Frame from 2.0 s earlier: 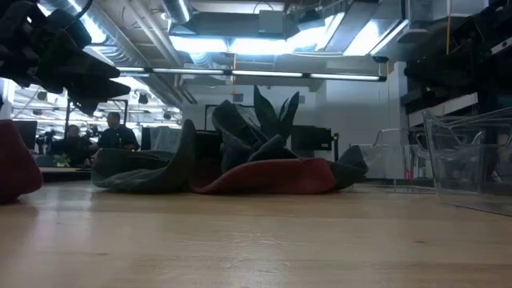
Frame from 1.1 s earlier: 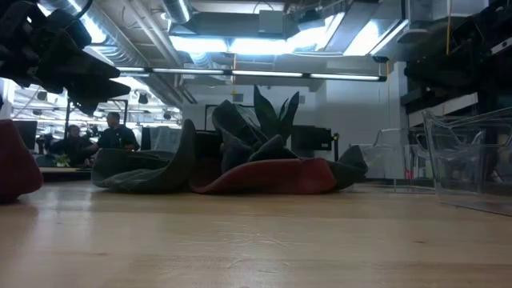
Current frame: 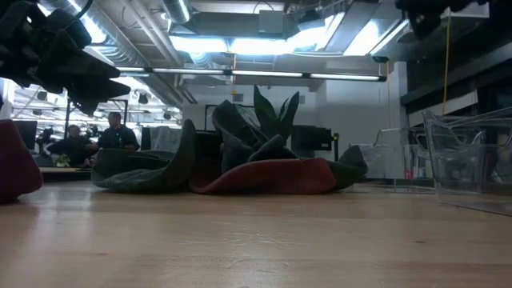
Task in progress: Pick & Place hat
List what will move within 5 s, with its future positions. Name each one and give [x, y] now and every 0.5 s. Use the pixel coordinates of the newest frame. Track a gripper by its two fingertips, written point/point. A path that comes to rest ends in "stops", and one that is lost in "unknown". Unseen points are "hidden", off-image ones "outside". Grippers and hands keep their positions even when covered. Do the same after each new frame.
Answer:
robot's right gripper: [392, 1]/[390, 4] [369, 18]/[368, 21] [350, 34]/[348, 36] [285, 19]/[283, 23] outside [257, 36]/[257, 37] [255, 98]/[255, 97] [265, 108]/[260, 99] [249, 106]/[250, 101] [224, 124]/[240, 130] [215, 133]/[240, 140]

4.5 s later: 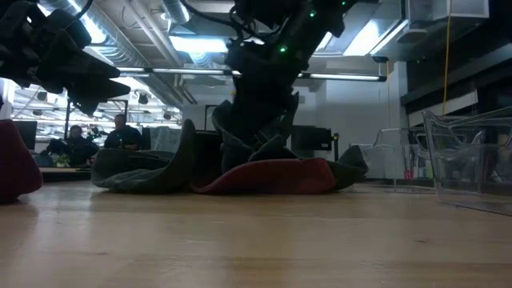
dark green cap: [251, 142] [251, 143] [251, 144] [249, 138] [250, 129] [269, 111] [295, 83] [326, 68] [347, 62] [394, 58] [410, 55]
robot's right gripper: [224, 124]/[240, 130] [215, 133]/[240, 140] [218, 140]/[237, 147] [222, 142]/[223, 143] [211, 91]/[211, 91] [237, 71]/[237, 71] [293, 22]/[293, 22] [328, 10]/[328, 10] [341, 9]/[341, 9] [386, 11]/[386, 11] [399, 10]/[399, 10]

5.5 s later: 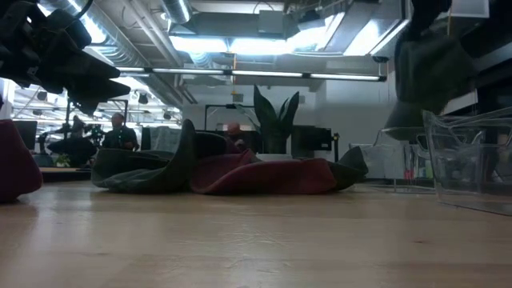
dark green cap: [430, 85] [451, 102] [452, 108] [412, 98] [391, 90] [442, 94] [439, 116] [394, 134] [378, 139] [380, 144] [391, 146]
robot's right gripper: [413, 40]/[413, 40] [433, 60]/[433, 60] [434, 65]/[434, 65] [382, 49]/[382, 49] [381, 44]/[381, 44] [434, 46]/[434, 46] [429, 77]/[430, 77] [379, 89]/[379, 89] [343, 106]/[343, 106] [357, 123]/[358, 123] [390, 127]/[390, 127]

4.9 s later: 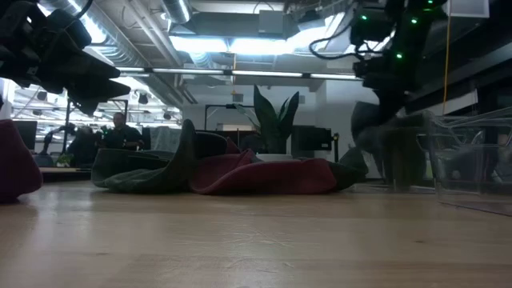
dark green cap: [391, 146] [390, 150] [388, 154] [386, 161] stops
robot's right gripper: [382, 124]/[382, 124] [377, 128]/[377, 128] [357, 125]/[360, 125] [389, 95]/[381, 94] [390, 63]/[382, 70] [406, 31]/[394, 44] [416, 27]/[399, 41] [365, 30]/[352, 44] [312, 41]/[305, 55] [299, 87]/[294, 92] [304, 145]/[299, 145]

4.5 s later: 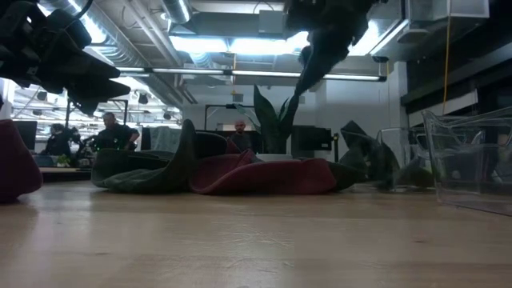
dark green cap: [328, 170] [329, 170] [329, 171] [330, 171] [302, 142] [275, 105] [254, 69] [230, 31] [226, 6] [243, 1] [285, 0]
red cap: [263, 174] [263, 174] [262, 174] [262, 174] [255, 174] [248, 175] [241, 175] stops
robot's right gripper: [299, 87]/[294, 92] [304, 145]/[299, 145] [303, 168]/[302, 167] [305, 166]/[305, 166] [279, 110]/[279, 110] [248, 56]/[248, 56] [227, 17]/[227, 18] outside outside outside outside

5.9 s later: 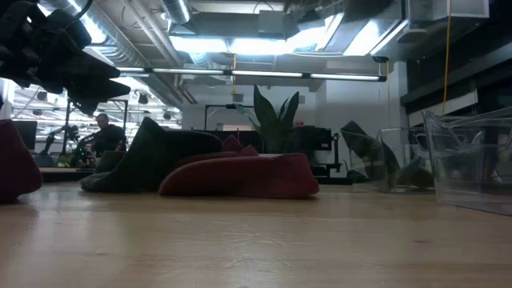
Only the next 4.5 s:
dark green cap: [380, 0] [422, 0] [456, 0] [472, 3] [473, 19] [468, 32] [458, 47] [435, 73] [438, 98] [445, 113]
robot's right gripper: outside outside outside outside outside outside [429, 6]/[429, 6] [409, 29]/[409, 29] [413, 61]/[413, 61] [416, 73]/[416, 73]

